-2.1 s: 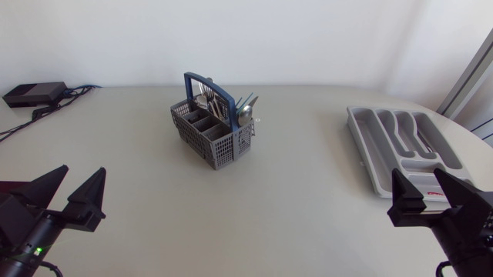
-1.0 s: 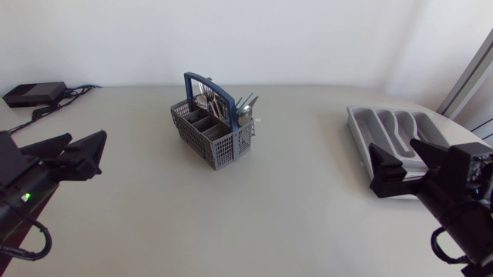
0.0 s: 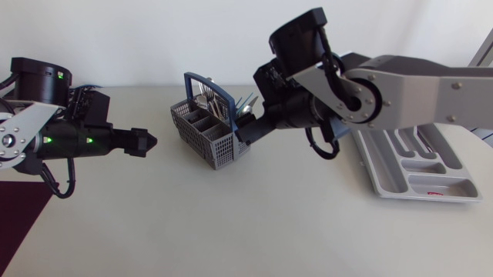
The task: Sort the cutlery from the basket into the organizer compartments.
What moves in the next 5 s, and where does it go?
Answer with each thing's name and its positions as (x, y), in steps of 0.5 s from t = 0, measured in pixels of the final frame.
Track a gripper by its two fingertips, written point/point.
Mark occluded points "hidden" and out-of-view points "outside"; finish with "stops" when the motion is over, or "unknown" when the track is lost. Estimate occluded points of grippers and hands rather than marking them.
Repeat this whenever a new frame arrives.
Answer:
grey cutlery basket with blue handle: (212, 127) (212, 127) (212, 127) (213, 129) (233, 154) (245, 168) (245, 168) (245, 169) (244, 169) (241, 172) (234, 174)
steel table knife: (243, 121) (243, 121) (243, 121) (245, 124) (277, 150) (296, 166) (296, 166) (295, 167) (293, 168) (266, 186) (245, 194)
large steel spoon: (239, 129) (239, 129) (239, 129) (241, 132) (270, 160) (287, 177) (287, 177) (287, 177) (286, 178) (265, 193) (243, 201)
robot's left gripper: (129, 143)/(159, 147) (127, 142)/(157, 146) (126, 142)/(156, 146) (126, 141)/(156, 146) (125, 139)/(156, 144) (142, 141)/(171, 153) (173, 159)/(189, 170) (192, 178)/(193, 178) (197, 171)/(197, 171) (208, 150)/(208, 150) (188, 138)/(188, 138)
robot's right gripper: (242, 127)/(273, 110) (217, 100)/(244, 85) (223, 111)/(238, 102) (226, 109)/(230, 107) (263, 148)/(268, 145) (280, 143)/(302, 125) (362, 142)/(369, 138) (324, 161)/(325, 161) (296, 162)/(296, 162) (279, 184)/(279, 184) (295, 179)/(295, 179)

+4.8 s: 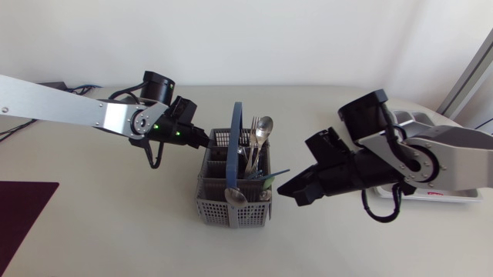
grey cutlery basket with blue handle: (234, 174) (234, 174) (234, 174) (233, 173) (230, 167) (228, 169) (226, 176) (222, 177) (223, 173) (225, 168) (227, 164)
steel table knife: (245, 194) (245, 194) (245, 194) (242, 193) (225, 189) (198, 187) (176, 187) (163, 180) (165, 174) (171, 167) (175, 162)
large steel spoon: (243, 201) (243, 201) (243, 201) (240, 199) (225, 193) (199, 190) (177, 189) (171, 182) (173, 179) (176, 177) (180, 175)
robot's left gripper: (208, 143)/(208, 143) (181, 166)/(181, 166) (197, 227)/(197, 227) (211, 228)/(211, 228) (197, 204)/(197, 204) (182, 191)/(182, 191) (174, 175)/(174, 175) (180, 169)/(180, 169) (186, 152)/(186, 152) (193, 145)/(193, 145) (191, 143)/(191, 143)
robot's right gripper: (277, 193)/(278, 193) (300, 159)/(300, 159) (280, 131)/(280, 131) (267, 130)/(268, 130) (264, 130)/(265, 130) (270, 148)/(270, 148) (276, 167)/(276, 167) (269, 181)/(270, 181) (268, 175)/(268, 175) (273, 178)/(274, 178) (277, 168)/(279, 168)

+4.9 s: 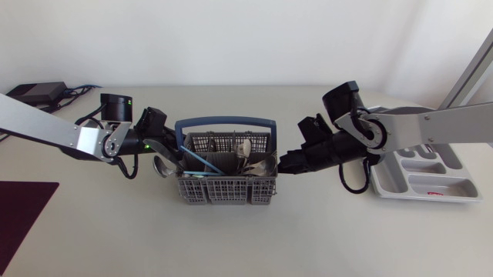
robot's left gripper: (194, 143)/(194, 144) (159, 143)/(160, 144) (143, 149)/(147, 153) (141, 151)/(147, 156) (154, 156)/(159, 161) (166, 157)/(172, 162) (172, 161)/(179, 166) (159, 157)/(166, 162) (159, 155)/(166, 160) (164, 150)/(171, 154) (174, 141)/(181, 144)
robot's right gripper: (275, 172)/(275, 172) (290, 163)/(298, 161) (292, 165)/(308, 159) (293, 166)/(310, 160) (295, 169)/(312, 162) (293, 172)/(311, 164) (292, 172)/(310, 164) (292, 175)/(309, 167) (292, 178)/(309, 170) stops

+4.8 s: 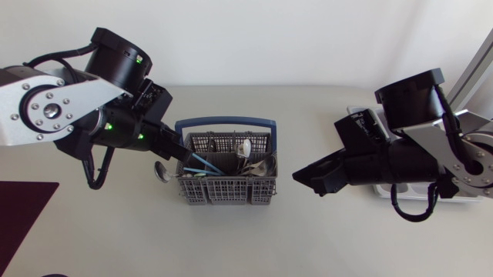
steel table knife: (182, 158) (180, 156) (179, 154) (173, 144) (151, 104) (160, 92) (190, 99) (226, 103) (239, 106) (244, 113) (250, 121)
large steel spoon: (180, 178) (176, 174) (173, 169) (171, 165) (170, 162) stops
robot's left gripper: (170, 146)/(177, 150) (177, 146)/(184, 150) (189, 147)/(190, 147) (175, 147)/(175, 147) (161, 112)/(161, 112) (140, 58)/(140, 58) (192, 90)/(192, 90) (227, 92)/(227, 92) (240, 94)/(240, 94) (241, 94)/(241, 94) (216, 77)/(232, 73)
robot's right gripper: (292, 179)/(308, 170) (291, 180)/(308, 172) (292, 183)/(308, 175) (291, 184)/(307, 175) (287, 186)/(304, 177) (286, 178)/(307, 159) (258, 162)/(282, 138) (228, 156)/(252, 132) (231, 132)/(248, 119) (234, 127)/(238, 125) (244, 140)/(245, 139)

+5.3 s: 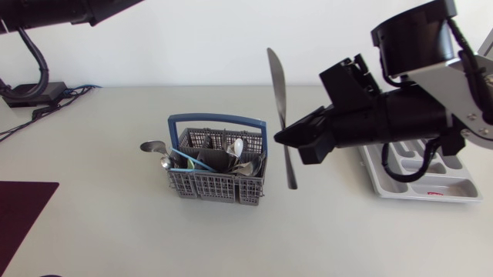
steel table knife: (283, 119) (362, 120) (416, 122) (444, 120) (450, 120) (440, 129) (440, 138) (441, 140) hidden hidden hidden
robot's left gripper: (156, 4)/outside (147, 82)/(170, 87) (134, 108)/(156, 122) (126, 111)/(147, 130) (123, 114)/(144, 134) (122, 118)/(142, 138) (119, 124)/(140, 146) (116, 141)/(135, 165) (132, 134)/(149, 158) (148, 146)/(158, 163) (156, 150)/(159, 156)
robot's right gripper: (275, 139)/(275, 139) (362, 128)/(363, 128) (408, 131)/(409, 131) (434, 131)/(435, 131) (450, 123)/(451, 123) (438, 140)/(440, 140) (430, 141)/(439, 141) (415, 138)/(435, 137) (368, 141)/(392, 133) (328, 160)/(350, 145) (310, 172)/(332, 153)

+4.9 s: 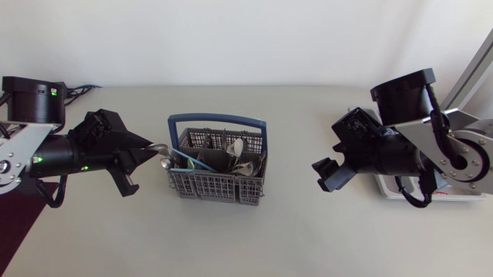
large steel spoon: (173, 162) (171, 152) (146, 104) (162, 93) (192, 105) (219, 119) (224, 122) (225, 130) (250, 183) (241, 245) (248, 257)
robot's left gripper: (155, 150)/(159, 159) (157, 134)/(157, 135) (133, 87)/(133, 87) (128, 63)/(128, 63) (175, 100)/(175, 100) (193, 104)/(193, 104) (195, 106)/(195, 106) (196, 107)/(197, 107) (160, 38)/(183, 32) (150, 56)/(175, 56) (180, 172)/(194, 197)
robot's right gripper: (312, 169)/(334, 151) (306, 177)/(328, 157) (301, 175)/(324, 153) (282, 167)/(307, 141) (244, 155)/(270, 125) (221, 148)/(241, 121) (214, 135)/(225, 121) (219, 127)/(222, 123) (232, 133)/(233, 131) (257, 152)/(259, 149) (285, 174)/(289, 168)

